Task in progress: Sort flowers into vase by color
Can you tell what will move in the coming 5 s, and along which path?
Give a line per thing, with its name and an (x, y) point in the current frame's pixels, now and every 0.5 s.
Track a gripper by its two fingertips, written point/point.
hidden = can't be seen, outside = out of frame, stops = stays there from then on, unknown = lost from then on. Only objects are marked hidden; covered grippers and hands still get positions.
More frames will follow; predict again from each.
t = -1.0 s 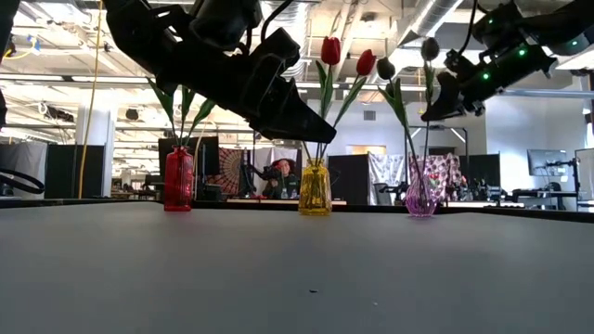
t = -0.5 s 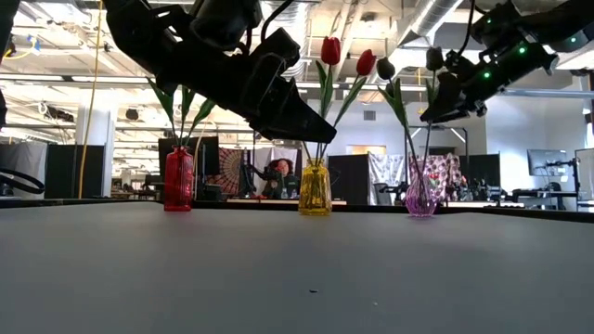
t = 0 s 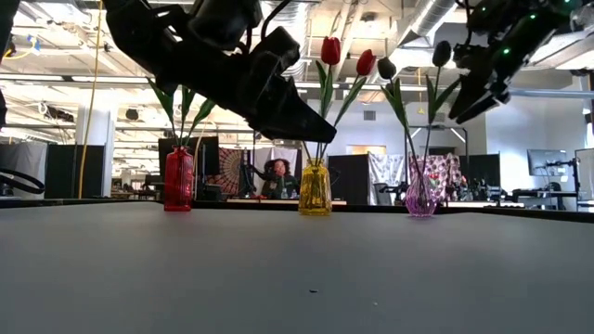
robot's left gripper: (331, 139)/(333, 135) (328, 143)/(328, 139) (320, 152)/(319, 148) (329, 138)/(323, 135) (291, 131)/(290, 123) (223, 101)/(221, 92) (188, 97)/(183, 88) (175, 100)/(169, 90) (174, 108)/(174, 99) (172, 121)/(171, 113) (165, 140)/(164, 135)
robot's right gripper: (449, 119)/(457, 124) (493, 132)/(502, 140) (511, 123)/(516, 137) (454, 93)/(444, 115) (415, 99)/(408, 112) (421, 113)/(419, 116) (424, 111)/(423, 113) (435, 120)/(435, 121) (437, 129)/(437, 130) (439, 127)/(439, 127) (446, 145)/(446, 146)

